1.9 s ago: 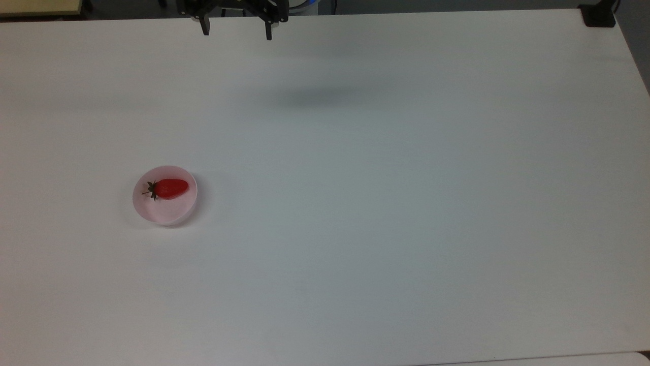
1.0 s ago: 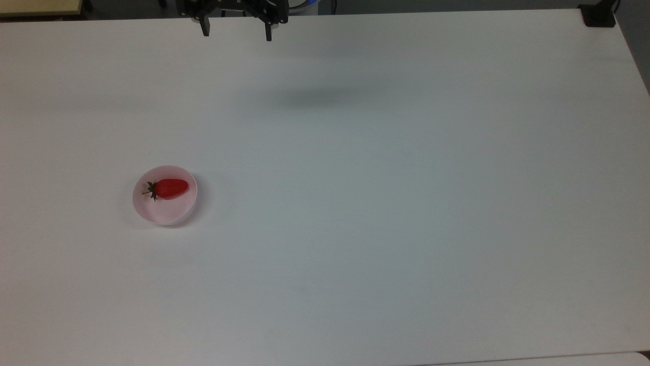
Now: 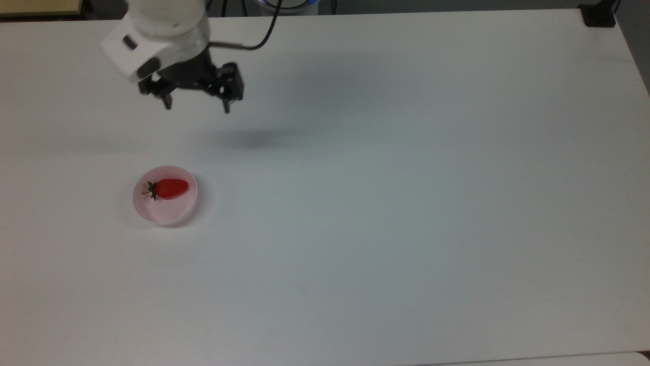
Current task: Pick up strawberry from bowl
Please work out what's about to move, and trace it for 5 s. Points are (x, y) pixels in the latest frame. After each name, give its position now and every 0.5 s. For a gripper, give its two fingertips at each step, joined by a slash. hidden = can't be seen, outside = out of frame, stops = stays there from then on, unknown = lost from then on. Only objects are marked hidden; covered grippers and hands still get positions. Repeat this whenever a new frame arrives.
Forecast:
red strawberry: (168, 189) (168, 189) (168, 189) (168, 189) (167, 188) (163, 190) (160, 191) (162, 190) (161, 190) (161, 190) (155, 187)
pink bowl: (166, 195) (166, 195) (166, 195) (166, 195) (164, 195) (160, 197) (158, 197) (158, 197) (158, 197) (158, 197) (152, 194)
gripper: (171, 104)/(223, 107) (138, 149)/(191, 147) (133, 178)/(178, 164) (143, 190)/(178, 175) (143, 197)/(176, 183) (145, 196)/(170, 185) (148, 195)/(166, 188) (149, 193)/(166, 187) (136, 190)/(168, 182) (135, 192)/(168, 181) (132, 189)/(162, 178)

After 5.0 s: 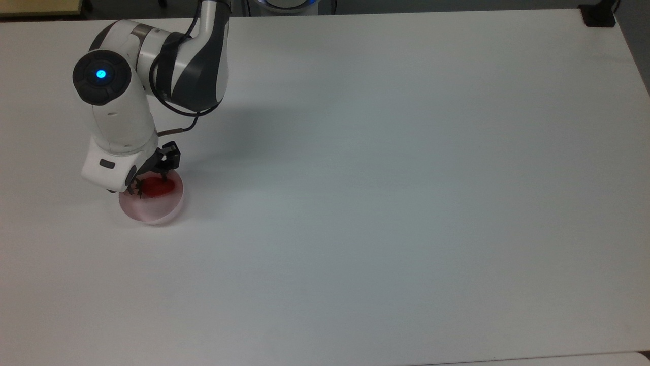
gripper: (132, 189)/(162, 178) (143, 177)/(154, 172) (135, 174)/(158, 165) (134, 175)/(163, 164) (130, 177)/(159, 166) (131, 177)/(158, 165) (137, 176)/(156, 166) (139, 175)/(158, 169) (148, 179)/(167, 173) (145, 180)/(170, 174) (145, 191)/(170, 186)

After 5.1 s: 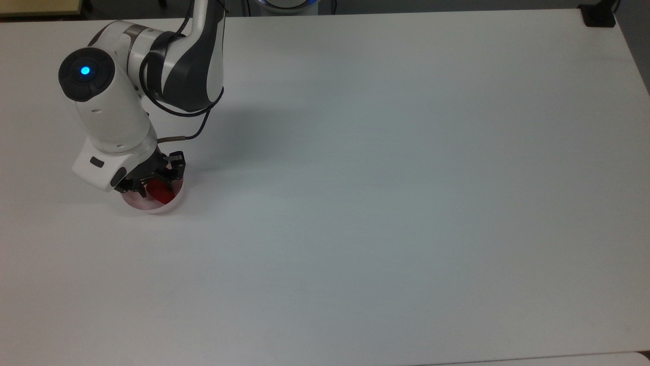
red strawberry: (158, 189) (155, 190) (154, 190) (152, 192) (160, 189) (164, 192) (164, 192) (161, 192) (153, 193) (147, 183) (109, 159)
gripper: (145, 192)/(169, 187) (136, 192)/(172, 183) (130, 190)/(166, 177) (139, 187)/(158, 180) (137, 183)/(162, 176) (132, 181)/(165, 176) (141, 181)/(170, 185) (142, 186)/(167, 196) (143, 188)/(164, 197) (138, 177)/(157, 185) (109, 158)/(130, 162)

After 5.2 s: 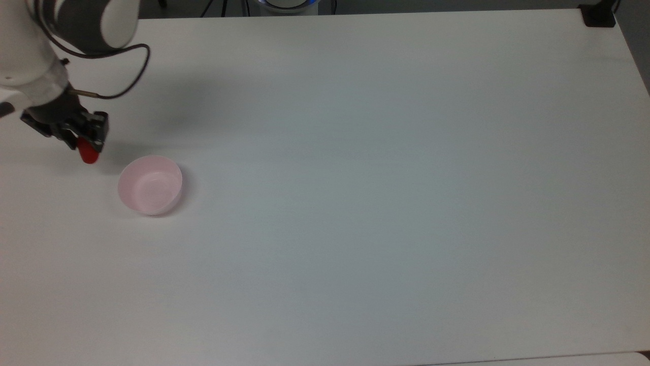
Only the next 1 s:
red strawberry: (87, 147) (48, 157) (45, 163)
gripper: (79, 146)/(101, 148) (39, 155)/(61, 158) (24, 157)/(59, 164)

